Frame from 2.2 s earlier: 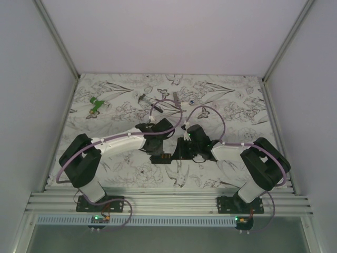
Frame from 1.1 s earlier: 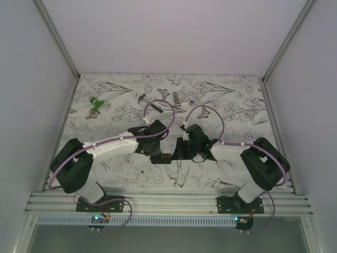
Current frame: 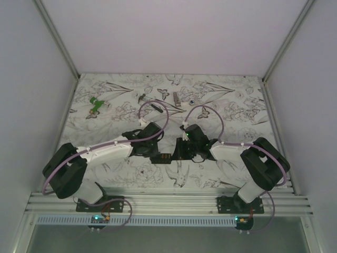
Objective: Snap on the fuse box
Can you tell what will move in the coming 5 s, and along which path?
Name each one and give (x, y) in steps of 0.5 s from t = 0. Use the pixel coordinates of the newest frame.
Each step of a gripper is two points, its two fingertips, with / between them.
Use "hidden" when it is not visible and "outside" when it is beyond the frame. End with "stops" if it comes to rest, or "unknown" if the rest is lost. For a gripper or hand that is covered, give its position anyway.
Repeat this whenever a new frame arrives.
black fuse box: (161, 159) (156, 161) (156, 161) (165, 160) (179, 158) (185, 157) stops
robot's left gripper: (155, 156)/(155, 155) (150, 158)/(152, 158) (139, 160)/(140, 160) (147, 163)/(149, 163) (171, 162)/(174, 161) (163, 159)/(169, 155) (162, 159)/(171, 153) (162, 159)/(172, 153) (162, 159)/(172, 153) (169, 162)/(177, 158) (170, 161)/(176, 159)
robot's right gripper: (172, 159)/(175, 159) (172, 158)/(176, 158) (173, 155)/(177, 155) (172, 154)/(177, 153) (171, 150)/(176, 149) (178, 153)/(181, 153) stops

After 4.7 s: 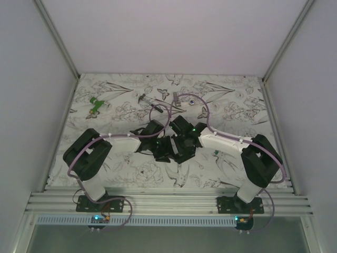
robot's left gripper: (170, 162)/(176, 159) (170, 160)/(176, 158) (170, 160)/(177, 157) (172, 159)/(178, 156) (172, 159)/(179, 156) (172, 159)/(179, 156) (172, 159)/(179, 156) (165, 155)/(176, 157) (173, 152)/(181, 156) (179, 154)/(181, 155) (180, 154)/(182, 155)

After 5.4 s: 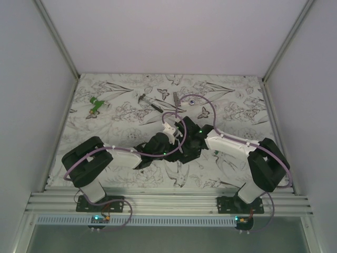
black fuse box: (190, 157) (190, 157) (189, 157) (187, 157) (183, 158) (179, 159) (179, 160) (178, 160) (176, 158) stops
robot's left gripper: (180, 154)/(182, 155) (180, 154)/(182, 155) (179, 154)/(182, 155) (179, 154)/(181, 155) (173, 153)/(174, 153) (165, 157)/(170, 158) (165, 156)/(173, 156) (165, 159)/(173, 159) (165, 160)/(173, 160) (166, 156)/(172, 156) (169, 159)/(173, 158)
robot's right gripper: (186, 155)/(186, 155) (186, 156)/(186, 156) (186, 157)/(186, 157) (184, 156)/(184, 156) (177, 155)/(180, 154) (181, 152)/(187, 151) (183, 155)/(191, 155) (181, 157)/(188, 157) (173, 147)/(180, 146) (177, 156)/(185, 157) (174, 158)/(179, 159)

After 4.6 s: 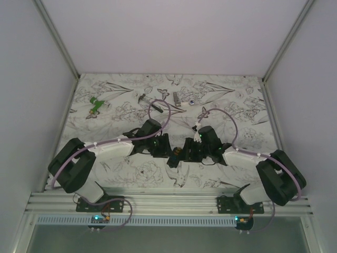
black fuse box: (175, 158) (175, 158) (174, 156) (173, 155) (172, 155) (172, 154) (173, 154) (174, 154) (166, 149) stops
robot's left gripper: (168, 156)/(174, 156) (170, 159)/(173, 159) (170, 159)/(173, 158) (169, 159)/(172, 158) (169, 159)/(171, 158) (168, 158)/(171, 157) (160, 155)/(173, 156) (160, 159)/(177, 163) (145, 154)/(163, 156) (135, 153)/(153, 154) (130, 157)/(148, 155)
robot's right gripper: (177, 159)/(183, 160) (175, 159)/(179, 160) (175, 158)/(177, 159) (173, 157)/(176, 158) (173, 158)/(175, 158) (172, 156)/(175, 156) (173, 149)/(183, 148) (188, 150)/(201, 149) (195, 149)/(209, 149) (210, 148)/(221, 150) (213, 152)/(220, 153)

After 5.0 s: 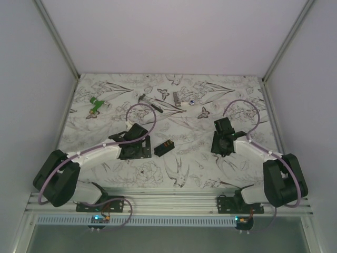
small green fuse: (216, 152) (215, 153) (205, 154) (193, 156) (190, 158) (190, 158) (191, 159) (192, 159) (192, 159) (191, 158) hidden
robot's left gripper: (130, 157)/(148, 156) (131, 159)/(148, 156) (133, 159)/(150, 155) (134, 159)/(151, 155) (136, 159)/(153, 155) (135, 159)/(151, 155) (134, 158)/(151, 154) (135, 158)/(151, 154) (135, 158)/(151, 154) (136, 158)/(152, 154) (146, 152)/(160, 149)
robot's right gripper: (213, 152)/(220, 153) (215, 151)/(218, 152) (209, 152)/(210, 152) (191, 155)/(191, 155) (189, 156)/(193, 155) (187, 154)/(194, 153) (191, 160)/(200, 158) (188, 156)/(195, 154) (188, 158)/(193, 156) (189, 158)/(192, 157) (183, 146)/(186, 145)

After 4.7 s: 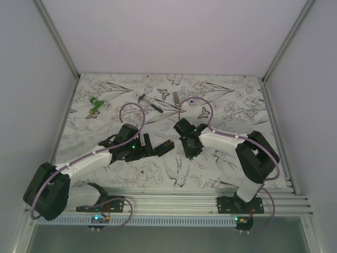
small green fuse: (191, 158) hidden hidden hidden hidden (164, 139) (172, 146) hidden hidden hidden hidden
robot's left gripper: (139, 158)/(155, 154) (151, 149)/(163, 148) (163, 144)/(168, 145) (166, 141)/(169, 142) (166, 142)/(167, 142) (164, 141)/(164, 142) (172, 151)/(172, 151) (174, 154)/(174, 154) (171, 148)/(173, 152) (157, 138)/(166, 140) (161, 141)/(168, 142)
robot's right gripper: (189, 157)/(191, 156) (178, 140)/(181, 140) (168, 138)/(170, 138) (166, 138)/(168, 139) (164, 139)/(168, 140) (175, 137)/(179, 133) (173, 149)/(173, 143) (173, 152)/(173, 151) (173, 148)/(173, 148) (180, 135)/(180, 135) (182, 136)/(182, 136)

